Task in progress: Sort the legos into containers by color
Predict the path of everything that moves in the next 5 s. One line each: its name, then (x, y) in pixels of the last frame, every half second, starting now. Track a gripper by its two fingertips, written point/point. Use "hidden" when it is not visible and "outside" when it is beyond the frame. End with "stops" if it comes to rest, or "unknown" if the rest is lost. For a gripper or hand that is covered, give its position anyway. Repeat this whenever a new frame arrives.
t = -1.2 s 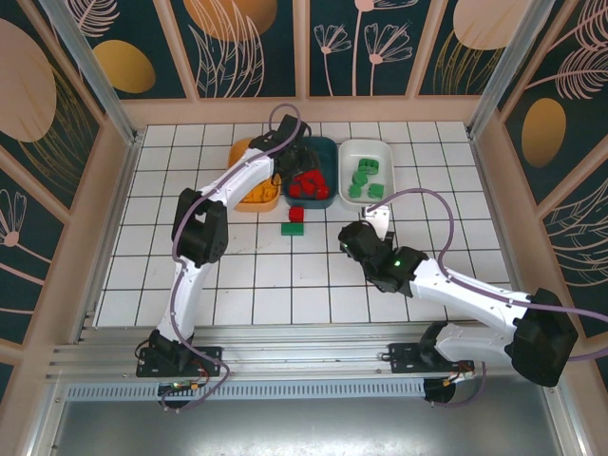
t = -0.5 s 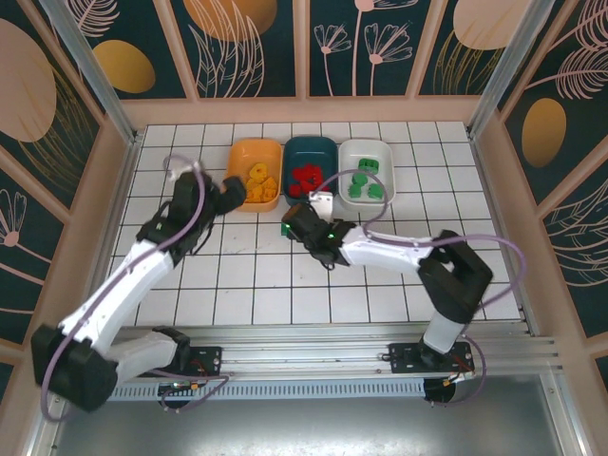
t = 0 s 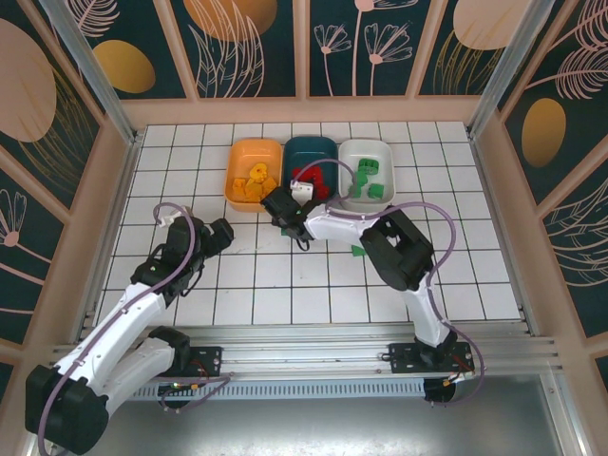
long green lego brick: (293, 229) (292, 233) (289, 240) (282, 242) (282, 242) (281, 242) hidden hidden hidden hidden (377, 190)
robot's left gripper: (194, 243)/(223, 227) (195, 241)/(224, 225) (199, 240)/(227, 224) (205, 239)/(233, 224) (217, 247)/(244, 232) (216, 247)/(242, 232) (214, 249)/(241, 233) (220, 249)/(246, 233) (264, 233)/(287, 222) (259, 229)/(284, 219) (248, 233)/(274, 222)
robot's right gripper: (285, 212)/(312, 216) (293, 217)/(306, 219) (297, 214)/(310, 216) (297, 205)/(310, 207) (302, 170)/(321, 172) (286, 204)/(310, 201) (275, 247)/(294, 238) (291, 224)/(299, 221) (364, 180)/(376, 183) (347, 188)/(371, 194) (352, 252)/(378, 256)

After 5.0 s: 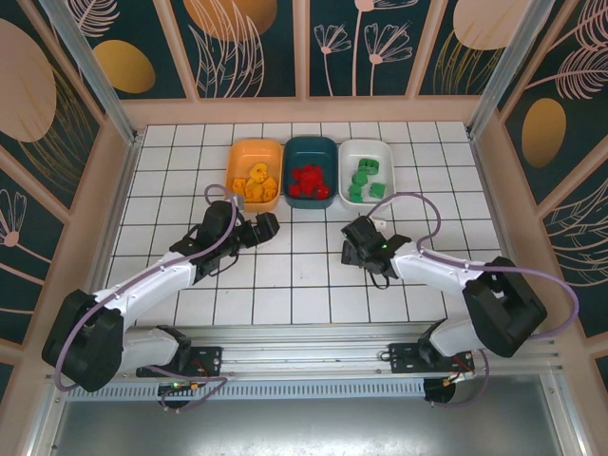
robot's left gripper: (248, 232)/(274, 222) (247, 232)/(273, 222) (235, 222)/(263, 211) (197, 195)/(228, 183) (183, 199)/(214, 183) (163, 232)/(201, 225) (160, 227)/(196, 218) (157, 213)/(192, 204) stops
robot's right gripper: (352, 252)/(379, 256) (356, 247)/(374, 249) (360, 214)/(371, 215) (363, 172)/(381, 176) (343, 149)/(378, 151) (347, 183)/(381, 177) (389, 203)/(422, 201) (401, 204)/(434, 203) (399, 212)/(430, 211) (408, 206)/(439, 209) (408, 206)/(440, 209)

